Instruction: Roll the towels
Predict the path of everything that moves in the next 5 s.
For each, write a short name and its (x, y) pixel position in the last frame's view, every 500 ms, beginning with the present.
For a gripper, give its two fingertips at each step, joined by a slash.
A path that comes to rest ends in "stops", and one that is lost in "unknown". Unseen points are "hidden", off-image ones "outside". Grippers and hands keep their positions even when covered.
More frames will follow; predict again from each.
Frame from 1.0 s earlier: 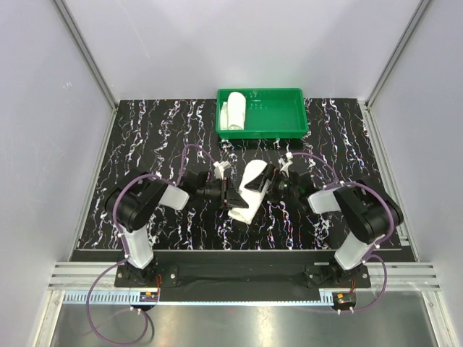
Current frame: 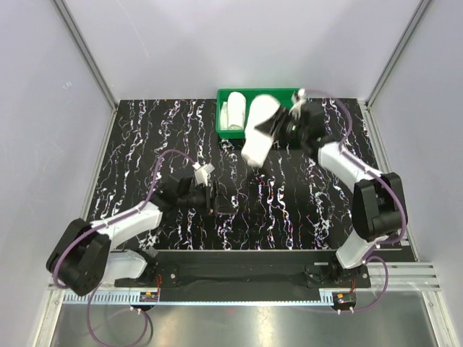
large rolled white towel: (260, 130) (260, 118) (258, 109) (256, 112) (257, 114) stops
robot's left gripper: (226, 212)/(236, 211) (216, 232)/(227, 230) (220, 230)/(230, 228) (222, 229)/(231, 227) (222, 229)/(231, 227) (222, 230)/(231, 227) (222, 229)/(232, 227) (220, 226)/(230, 225) (202, 191)/(217, 192) (149, 183)/(171, 179) (126, 187)/(147, 178)
robot's right gripper: (256, 129)/(262, 132) (258, 95)/(263, 98) (254, 113)/(260, 117) (250, 114)/(265, 119) (255, 113)/(271, 118) (256, 116)/(272, 122) (256, 112)/(272, 117) (253, 121)/(270, 126) (277, 140)/(298, 140) (287, 167)/(307, 167) (286, 173)/(305, 173)

